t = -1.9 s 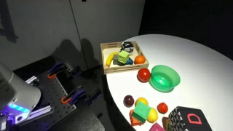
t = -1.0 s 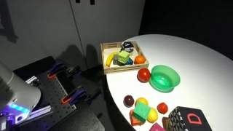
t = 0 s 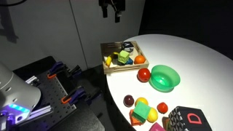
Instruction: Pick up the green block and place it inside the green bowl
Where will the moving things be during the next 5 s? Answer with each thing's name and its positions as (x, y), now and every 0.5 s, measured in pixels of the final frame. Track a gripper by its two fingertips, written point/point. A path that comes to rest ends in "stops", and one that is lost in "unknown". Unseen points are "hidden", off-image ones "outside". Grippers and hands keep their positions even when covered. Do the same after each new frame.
gripper: (117, 23)/(106, 18) (124, 40)/(115, 34) (129, 52)/(121, 43) (126, 57)/(119, 46) (125, 58)/(118, 47) (126, 62)/(119, 51) (133, 73)/(126, 61) (143, 82)/(135, 69) (150, 92)/(141, 77) (149, 102)/(139, 85) (150, 110)/(139, 92)

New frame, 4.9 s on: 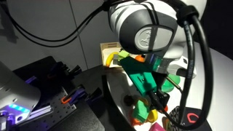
green block: (141, 112) (141, 112) (141, 112) (141, 112) (139, 109) (143, 102) (149, 91) (155, 83) (161, 76) (165, 73) (166, 74)
gripper: (150, 109)/(139, 91) (149, 114)/(136, 96) (149, 118)/(135, 99) (146, 119)/(134, 103) (144, 116)/(136, 105) (148, 108)/(140, 99) (154, 96)/(146, 88) (163, 86)/(155, 78) (166, 80)/(159, 73) (170, 76)/(163, 70) (171, 77)/(165, 71)

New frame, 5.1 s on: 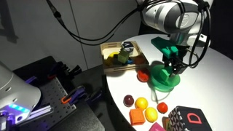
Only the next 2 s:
green block: (166, 74) (163, 80) (163, 80) (165, 80) (165, 80)
gripper: (171, 77)/(166, 71) (176, 77)/(166, 67) (176, 71)/(167, 60) (168, 63)/(158, 51) (162, 58)/(151, 47)

